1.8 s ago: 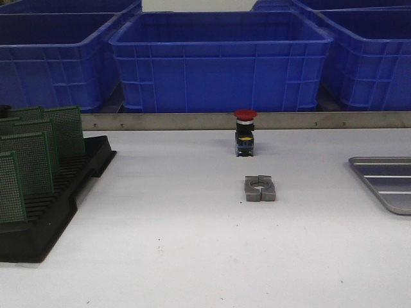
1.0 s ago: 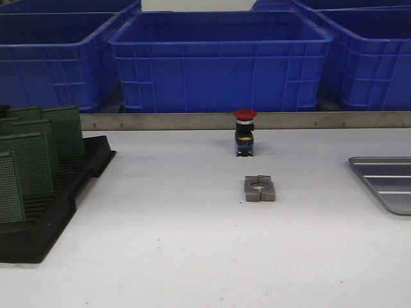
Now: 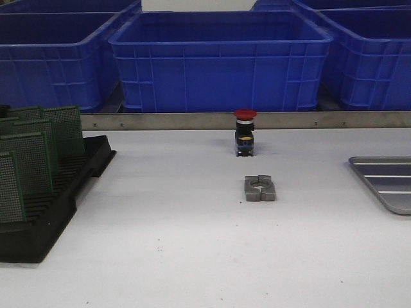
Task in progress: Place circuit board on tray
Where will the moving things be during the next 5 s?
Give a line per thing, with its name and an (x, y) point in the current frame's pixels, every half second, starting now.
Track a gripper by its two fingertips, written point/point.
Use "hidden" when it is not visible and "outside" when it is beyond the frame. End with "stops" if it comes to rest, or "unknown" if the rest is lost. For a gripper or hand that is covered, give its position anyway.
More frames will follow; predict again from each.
green perforated circuit board: (6, 187) (7, 181) (7, 174) (8, 167) (78, 142) (149, 118) (219, 94) (219, 94) (223, 90) (226, 86) (225, 86)
left gripper: outside outside outside outside outside outside (218, 91)/(222, 85) (218, 91)/(222, 85) (222, 87)/(226, 80) (225, 83)/(229, 76) (224, 83)/(228, 76)
right gripper: outside outside outside outside outside outside outside outside outside (306, 100)/(309, 76) (240, 103)/(239, 90)

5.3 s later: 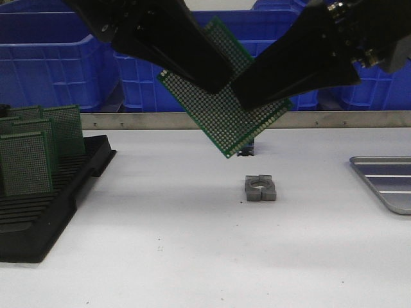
green perforated circuit board: (224, 87) (289, 113) (354, 140) (406, 163) (404, 175) (403, 187) stops
green perforated circuit board: (26, 164) (26, 164) (26, 164) (26, 164) (26, 164) (26, 164) (26, 164) (19, 165) (111, 130) (204, 94) (219, 97)
left gripper: (223, 85)/(227, 78) (223, 86)/(230, 74) (223, 87)/(232, 71) (205, 92)/(217, 73) (110, 114)/(129, 92) (15, 136)/(41, 112) (21, 164)/(44, 139) (27, 164)/(31, 157) (119, 122)/(124, 115) (211, 79)/(216, 72) (231, 80)/(236, 73)
right gripper: (239, 98)/(238, 89) outside outside outside outside (398, 132)/(394, 124) (397, 133)/(394, 125) (396, 135)/(393, 127) (343, 125)/(345, 106) (291, 116)/(297, 85) (243, 124)/(244, 112)

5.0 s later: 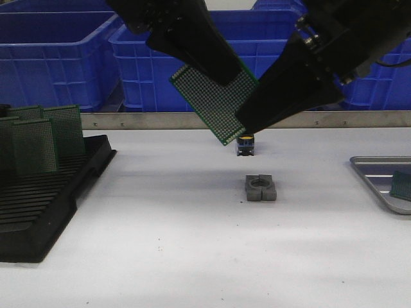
green perforated circuit board: (219, 97) (254, 118) (289, 140) hidden hidden hidden hidden hidden hidden hidden hidden
left gripper: (231, 80)/(236, 73) (230, 82)/(237, 69) (230, 84)/(239, 66) (230, 85)/(240, 64) (230, 85)/(240, 64) (230, 82)/(240, 65) (192, 68)/(203, 55) (145, 37)/(157, 24) outside outside outside
right gripper: (243, 124)/(244, 112) (274, 141)/(273, 130) (304, 158)/(302, 149) outside outside outside outside outside outside outside outside

